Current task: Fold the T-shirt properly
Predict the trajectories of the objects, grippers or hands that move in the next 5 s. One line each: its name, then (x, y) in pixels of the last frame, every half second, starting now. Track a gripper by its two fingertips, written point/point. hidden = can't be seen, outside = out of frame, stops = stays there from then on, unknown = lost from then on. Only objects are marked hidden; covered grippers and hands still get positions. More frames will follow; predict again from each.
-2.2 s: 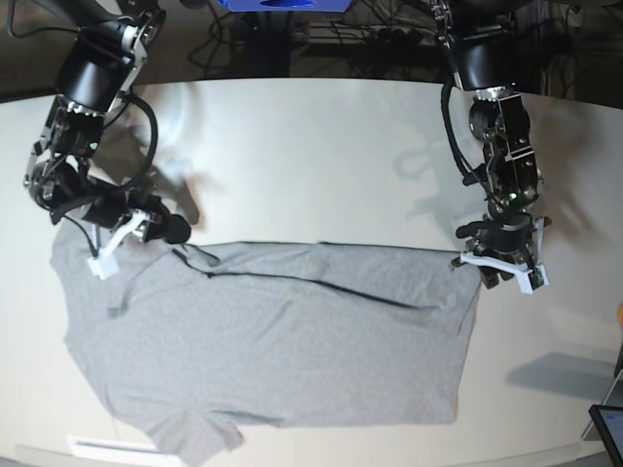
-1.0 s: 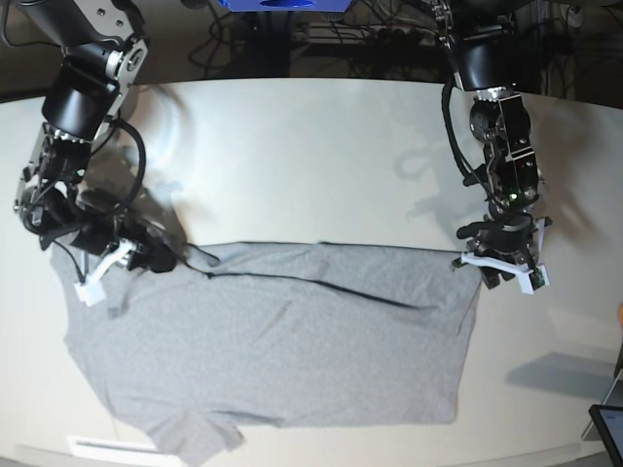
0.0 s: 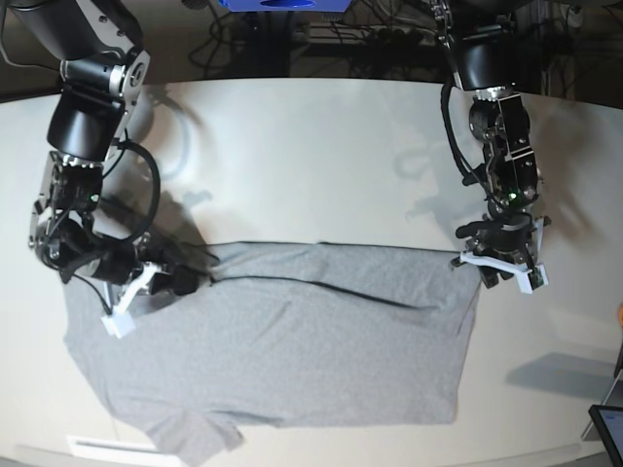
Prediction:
grey T-shirt: (259, 332) (259, 333) (260, 334) (260, 334) (260, 334) (260, 333) (262, 332) (262, 332) (263, 331) (270, 324) (277, 312)
robot's left gripper: (494, 274)/(480, 280) (494, 268)/(480, 274) (524, 265)/(511, 272) (502, 267)/(489, 272) (468, 303)/(453, 305) (441, 277)/(427, 277) (463, 273)/(448, 273) (475, 293)/(460, 295) (457, 284)/(443, 284) (483, 259)/(469, 257) (487, 225)/(472, 222)
robot's right gripper: (189, 286)/(188, 286) (216, 317)/(215, 316) (215, 326)/(213, 326) (211, 344)/(189, 341) (144, 266)/(128, 271) (96, 251)/(67, 255) (93, 265)/(65, 268) (126, 253)/(101, 258) (116, 244)/(92, 248) (114, 231)/(89, 238) (116, 208)/(91, 216)

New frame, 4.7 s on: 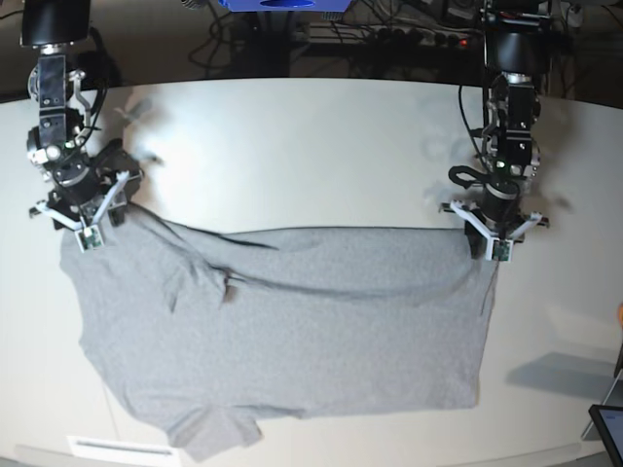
grey T-shirt: (273, 320) (280, 307) (285, 299) (286, 289) stops
robot's left gripper: (481, 245)/(467, 242) (508, 222)/(494, 220) (514, 209)/(499, 207) (545, 182)/(531, 179) (546, 204)/(531, 201) stops
robot's right gripper: (115, 217)/(91, 225) (115, 213)/(90, 221) (119, 195)/(94, 204) (119, 173)/(94, 183) (114, 198)/(87, 209) (133, 195)/(106, 206) (143, 192)/(117, 203) (147, 190)/(121, 200) (148, 191)/(141, 194) (128, 212)/(121, 215) (140, 201)/(109, 217)

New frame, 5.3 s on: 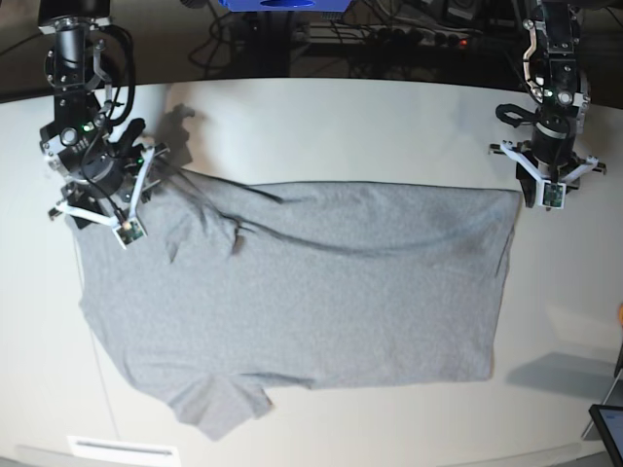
robot's right gripper: (140, 201)/(108, 217) (138, 199)/(116, 210) (134, 197)/(105, 208) (137, 195)/(108, 205) (132, 195)/(103, 204) (129, 187)/(118, 190) (117, 200)/(116, 200) (104, 221)/(103, 221) (123, 227)/(122, 228) (116, 246)/(115, 247) (110, 259)/(109, 259)

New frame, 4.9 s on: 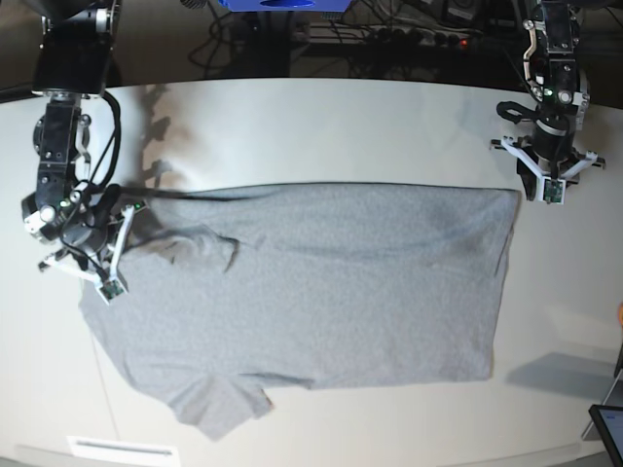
robot's left gripper: (543, 193)/(528, 190) (543, 193)/(528, 190) (544, 197)/(529, 194) (545, 193)/(529, 190) (544, 193)/(529, 190) (545, 198)/(530, 196) (545, 198)/(530, 196) (537, 217)/(521, 216) (503, 234)/(487, 233) (501, 226)/(485, 226) (511, 207)/(496, 206)
robot's right gripper: (111, 254)/(110, 255) (130, 259)/(129, 259) (126, 266)/(126, 266) (126, 277)/(126, 277) (134, 273)/(133, 273) (133, 284)/(132, 284) (136, 292)/(131, 294) (93, 299)/(76, 305) (103, 246)/(85, 250) (114, 235)/(92, 237) (120, 215)/(101, 218)

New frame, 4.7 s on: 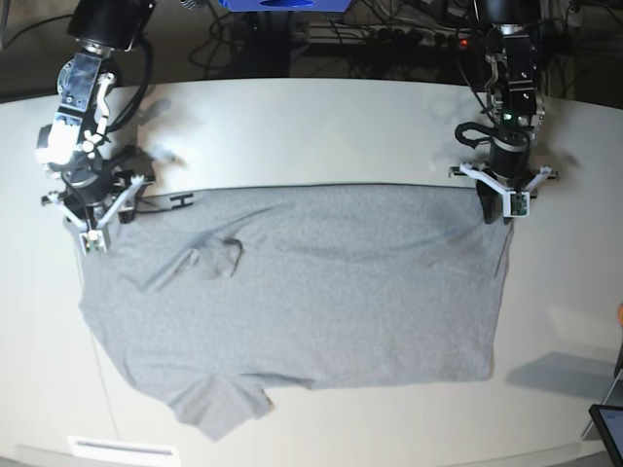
grey T-shirt: (286, 291) (286, 282) (280, 267) (279, 265) (278, 265) (284, 253) (289, 237) (289, 234) stops
robot's left gripper: (499, 215)/(484, 215) (512, 193)/(497, 192) (507, 163)/(492, 160) (531, 197)/(512, 195) (501, 226)/(463, 224) (507, 186)/(472, 184) (537, 156)/(502, 155) (543, 158)/(507, 157) (558, 178)/(520, 176) (517, 167)/(480, 165) (527, 159)/(491, 156)
robot's right gripper: (124, 220)/(103, 222) (117, 202)/(98, 205) (114, 175)/(93, 178) (112, 169)/(92, 173) (112, 169)/(92, 173) (111, 166)/(91, 170) (111, 149)/(92, 153) (106, 143)/(86, 148) (105, 160)/(85, 165) (118, 162)/(98, 167) (118, 144)/(98, 149)

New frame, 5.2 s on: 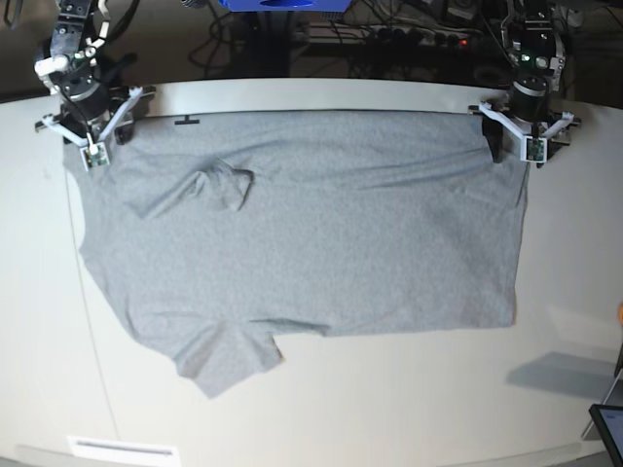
robot's left gripper: (530, 155)/(494, 151) (549, 141)/(514, 138) (552, 160)/(515, 156) (564, 183)/(526, 183) (570, 243)/(533, 245) (564, 227)/(527, 227) (558, 230)/(523, 231) (562, 237)/(527, 239) (567, 241)/(531, 242) (567, 241)/(532, 243) (568, 249)/(532, 251)
robot's right gripper: (119, 139)/(99, 143) (119, 129)/(99, 134) (113, 137)/(92, 142) (97, 217)/(76, 222) (77, 281)/(56, 282) (81, 304)/(37, 317) (129, 334)/(88, 339) (123, 330)/(89, 323) (133, 317)/(101, 307) (153, 313)/(120, 307) (156, 309)/(134, 305)

